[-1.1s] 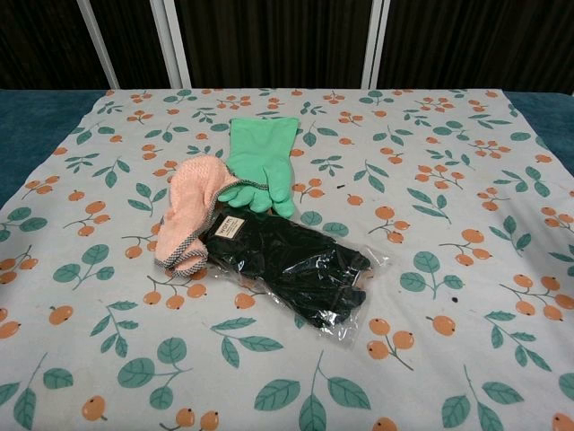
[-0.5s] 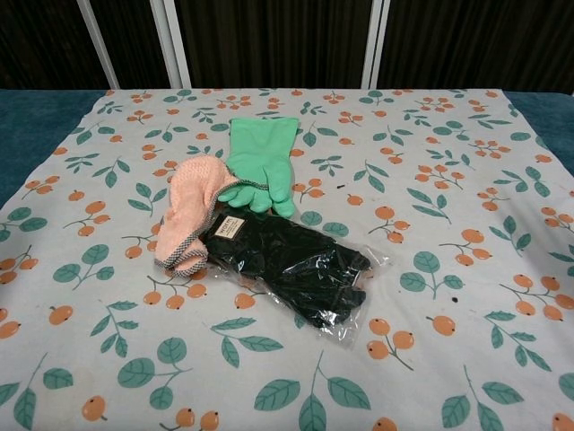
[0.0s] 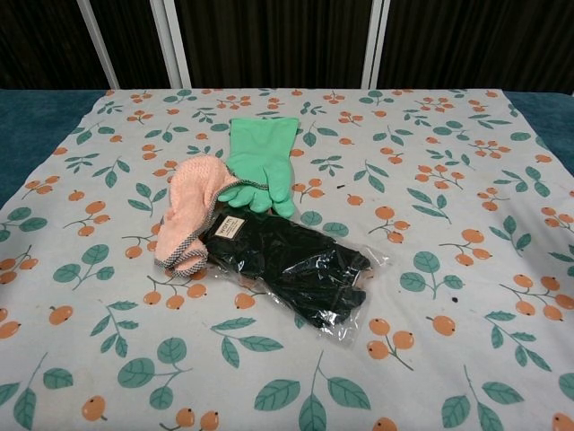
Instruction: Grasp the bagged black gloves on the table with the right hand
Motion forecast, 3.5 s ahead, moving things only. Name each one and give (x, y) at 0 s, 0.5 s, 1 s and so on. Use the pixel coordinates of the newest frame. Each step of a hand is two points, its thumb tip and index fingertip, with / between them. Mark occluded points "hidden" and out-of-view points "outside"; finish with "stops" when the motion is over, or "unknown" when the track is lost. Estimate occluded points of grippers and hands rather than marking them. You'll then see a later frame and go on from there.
bagged black gloves: (289, 268) (289, 268) (289, 268) (289, 268) (289, 268) (287, 269) (293, 272) (317, 225)
pink cloth with checkered trim: (191, 212) (191, 212) (191, 212) (191, 212) (191, 212) (191, 212) (197, 207) (201, 198)
right robot hand: outside outside (463, 259)/(425, 158) (374, 293)/(341, 194) (314, 298)/(295, 198) (280, 297)/(273, 205) (279, 291)/(283, 230) (312, 230)/(306, 186)

